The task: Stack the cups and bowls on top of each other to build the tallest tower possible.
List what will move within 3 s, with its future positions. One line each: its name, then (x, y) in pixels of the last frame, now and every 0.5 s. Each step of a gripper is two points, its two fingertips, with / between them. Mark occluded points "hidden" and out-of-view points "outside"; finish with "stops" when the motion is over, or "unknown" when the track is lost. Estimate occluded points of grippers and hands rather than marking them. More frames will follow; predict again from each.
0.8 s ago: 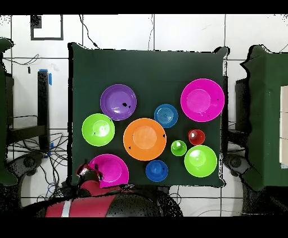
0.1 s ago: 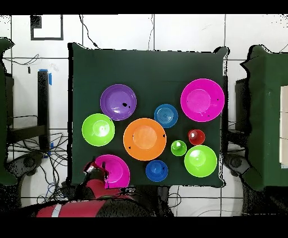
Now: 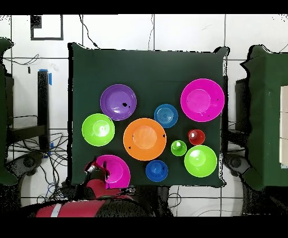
magenta plastic bowl: (110, 174) (112, 174) (115, 172) (117, 172) (114, 178) (105, 186) (94, 195)
gripper: (97, 157)/(104, 161) (100, 155)/(106, 160) (101, 155)/(104, 157) (101, 156)/(104, 158) (101, 165)/(101, 165) (91, 182)/(91, 182) (75, 188)/(75, 188)

